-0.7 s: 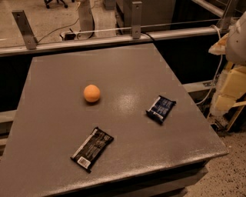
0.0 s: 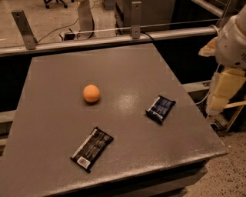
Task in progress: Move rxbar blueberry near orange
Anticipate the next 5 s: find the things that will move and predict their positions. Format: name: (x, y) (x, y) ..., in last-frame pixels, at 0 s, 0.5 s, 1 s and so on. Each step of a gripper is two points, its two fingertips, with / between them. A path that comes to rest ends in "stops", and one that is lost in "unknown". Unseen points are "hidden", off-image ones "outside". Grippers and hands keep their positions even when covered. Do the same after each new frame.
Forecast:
dark blue rxbar blueberry bar: (161, 110) (161, 110) (161, 110) (161, 110) (160, 109) (159, 107) (158, 106) (151, 89) (141, 78) (131, 74) (120, 75)
robot gripper with yellow fingers: (199, 54)/(211, 114) (165, 66)/(192, 117) (143, 78)/(179, 122) (140, 82)/(178, 123) (142, 86)/(174, 120) (147, 92)/(169, 116) (151, 97)/(164, 112) (145, 81)/(156, 98) (136, 70)/(146, 87) (127, 64)/(135, 82) (117, 65)/(124, 82)

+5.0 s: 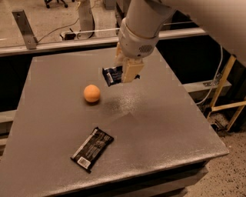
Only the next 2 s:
dark blue rxbar blueberry bar: (120, 75) (121, 83) (121, 88) (120, 93) (118, 98)
robot gripper with yellow fingers: (117, 65)/(124, 82) (119, 73)/(125, 89) (120, 79)/(124, 94) (118, 84)/(123, 98) (117, 89)/(121, 102)

